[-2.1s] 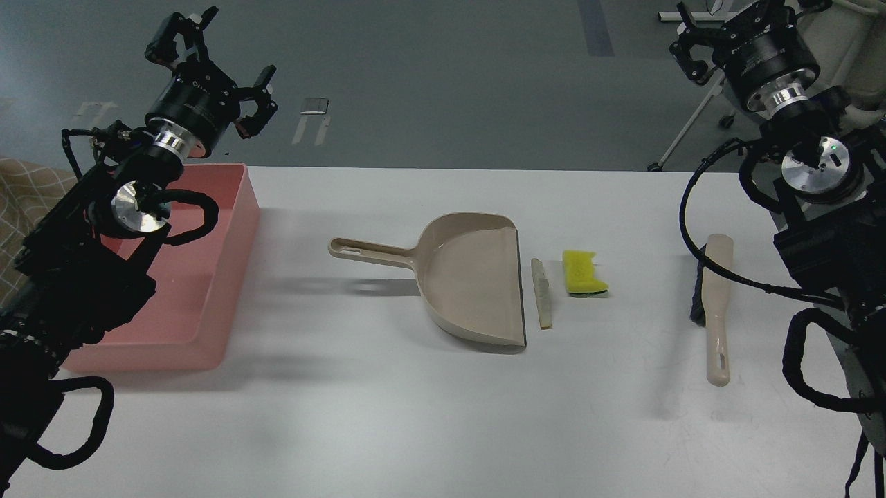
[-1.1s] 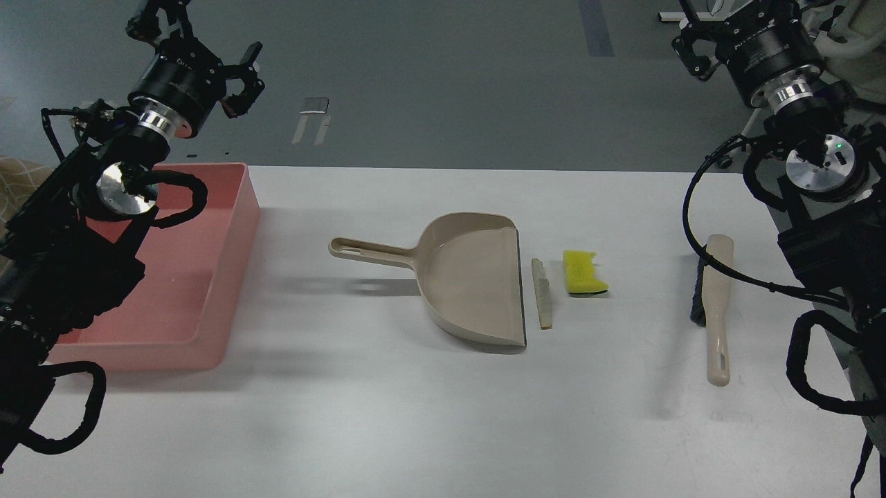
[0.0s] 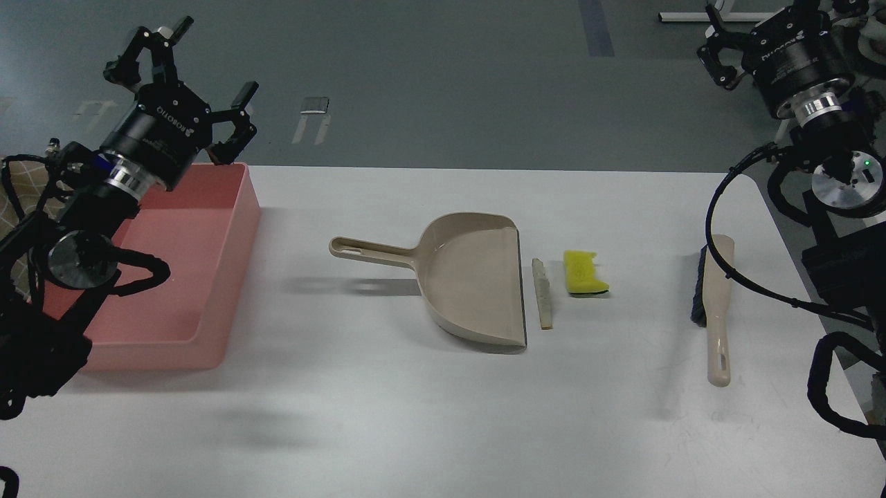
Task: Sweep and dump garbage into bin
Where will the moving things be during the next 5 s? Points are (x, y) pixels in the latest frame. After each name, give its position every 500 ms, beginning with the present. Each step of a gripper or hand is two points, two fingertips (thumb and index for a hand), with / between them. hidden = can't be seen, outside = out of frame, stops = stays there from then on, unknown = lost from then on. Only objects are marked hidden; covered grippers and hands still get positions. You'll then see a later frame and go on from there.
robot's left gripper: (189, 23)/(250, 82) (189, 125)/(242, 186) (285, 193)/(288, 242) (366, 238)/(349, 282) (377, 252)/(359, 295) (387, 234)/(369, 278) (388, 227)/(371, 271) (384, 223)/(375, 251) stops
robot's right gripper: outside/(717, 1) outside/(723, 19) outside/(740, 20) outside/(758, 25) outside/(761, 30) stops

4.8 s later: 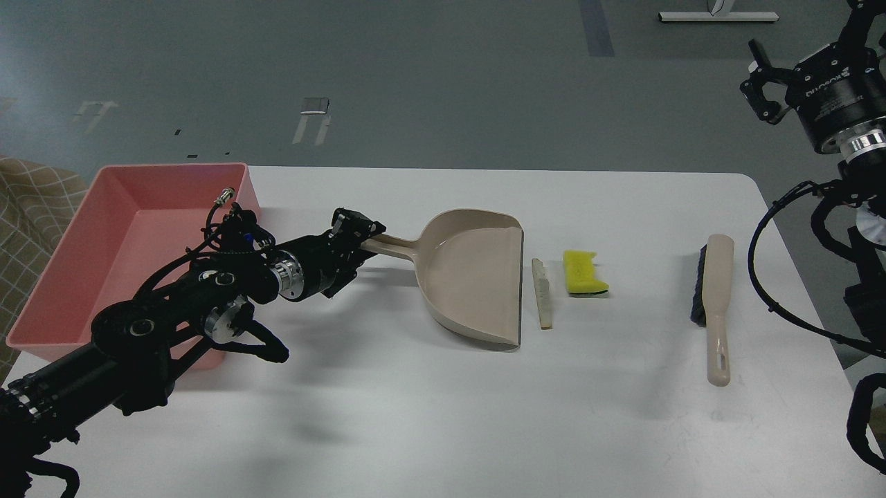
beige dustpan: (454, 270) (454, 270) (454, 270) (457, 267) (466, 252) (454, 234) (458, 227) (451, 237) stops
robot's left gripper: (380, 225)/(372, 250) (376, 225)/(370, 245) (377, 228)/(373, 241) (377, 230)/(377, 231) (384, 215)/(384, 215) (372, 205)/(372, 205) (373, 200)/(373, 200) (363, 206)/(363, 206) (358, 214)/(358, 214) stops
robot's right gripper: outside/(760, 37) outside/(760, 37) outside/(759, 40) outside/(760, 42) outside/(772, 54) (845, 27)/(837, 90) (777, 143)/(813, 176) (773, 265)/(817, 290) (724, 294)/(768, 321) (698, 321)/(729, 341) (697, 334)/(697, 334)

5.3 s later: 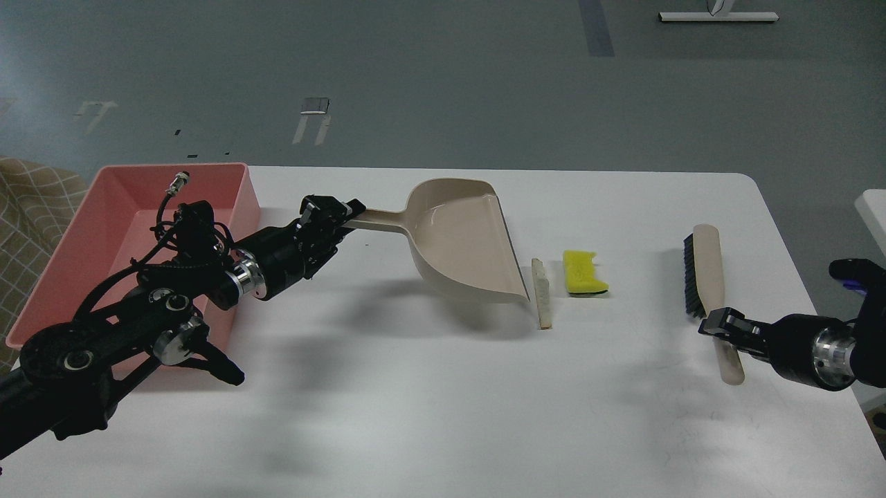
beige dustpan: (448, 237) (448, 249) (443, 266) (440, 276) (437, 271) (440, 248) (443, 225) (444, 208) (443, 203) (436, 189) (424, 159)
beige hand brush with black bristles: (712, 297) (681, 295) (634, 294) (559, 290) (453, 273) (556, 277) (670, 287) (739, 296) (702, 309) (648, 321) (624, 325)
yellow and green sponge: (583, 273) (575, 269) (565, 265) (532, 260) (469, 249) (463, 223) (459, 197) (456, 179) (453, 176) (446, 161) (435, 130)
triangular bread slice: (543, 293) (542, 293) (542, 293) (541, 293) (471, 281) (468, 259) (465, 235) (462, 217) (461, 213) (455, 199) (444, 170)
robot's left gripper: (358, 213)/(358, 213) (356, 239)/(356, 239) (353, 255)/(353, 255) (353, 253)/(353, 253) (351, 248)/(351, 248) (351, 239)/(351, 239) (353, 208)/(353, 208) (344, 194)/(344, 194) (343, 192)/(343, 192) (339, 185)/(339, 185) (316, 159)/(316, 159)
robot's right gripper: (703, 334)/(703, 334) (698, 336)/(698, 336) (644, 345)/(644, 345) (563, 329)/(563, 329) (455, 314)/(455, 314) (516, 265)/(516, 265) (679, 284)/(679, 284) (735, 335)/(735, 335) (710, 328)/(730, 338) (711, 294)/(736, 309) (736, 109)/(751, 148)

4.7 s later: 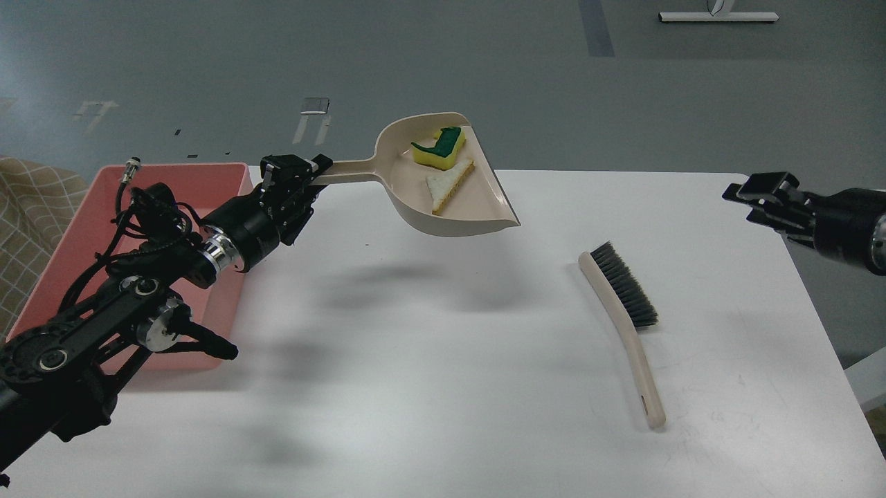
beige dustpan: (429, 176) (419, 143) (411, 116) (389, 70) (264, 97) (168, 129) (119, 164) (71, 197) (59, 183) (48, 164) (36, 150)
yellow and green sponge: (439, 148) (431, 114) (421, 86) (397, 32) (264, 75) (162, 114) (112, 148) (64, 181) (82, 172) (128, 178) (208, 219)
triangular bread slice: (448, 187) (440, 154) (435, 127) (414, 74) (279, 107) (178, 143) (126, 178) (76, 212) (92, 207) (136, 208) (218, 230)
robot's left gripper: (327, 169)/(327, 169) (311, 140)/(311, 140) (296, 114)/(296, 114) (263, 81)/(263, 81) (153, 113)/(153, 113) outside outside outside outside outside outside
robot's right gripper: (725, 192)/(750, 217) (760, 46)/(745, 105) outside/(754, 46) (852, 16)/(773, 68) (849, 31)/(770, 83) (851, 53)/(775, 103) (849, 60)/(774, 110) (853, 64)/(778, 114) (860, 68)/(783, 118) (866, 77)/(789, 124) (874, 76)/(794, 125)

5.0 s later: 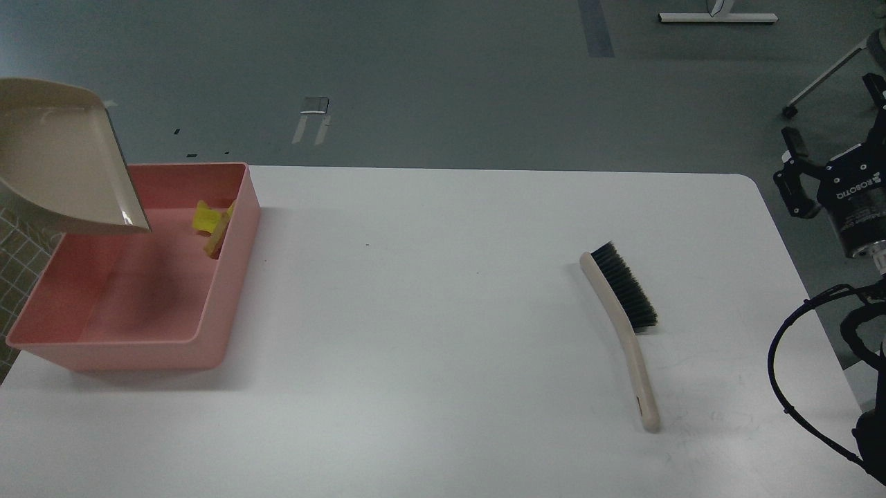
beige dustpan: (36, 149) (21, 42) (181, 88) (342, 135) (467, 225) (463, 252) (458, 278) (451, 288) (445, 290) stops
seated person's right hand: outside outside outside outside (863, 48)/(882, 46) (844, 57)/(864, 55) (825, 67)/(845, 65) (795, 87)/(816, 83) (773, 102)/(795, 97) (775, 100)/(796, 96) (780, 99)/(801, 95)
robot's left gripper: outside outside outside (259, 82)/(259, 82) (386, 194)/(386, 194) (395, 251)/(395, 251) (378, 245)/(378, 245) (369, 235)/(357, 256) (325, 226)/(301, 259) (255, 108)/(251, 159) outside/(234, 29)
robot's right gripper: (874, 76)/(794, 125) outside/(811, 119) outside/(849, 79) outside outside outside outside outside outside outside outside/(882, 36)

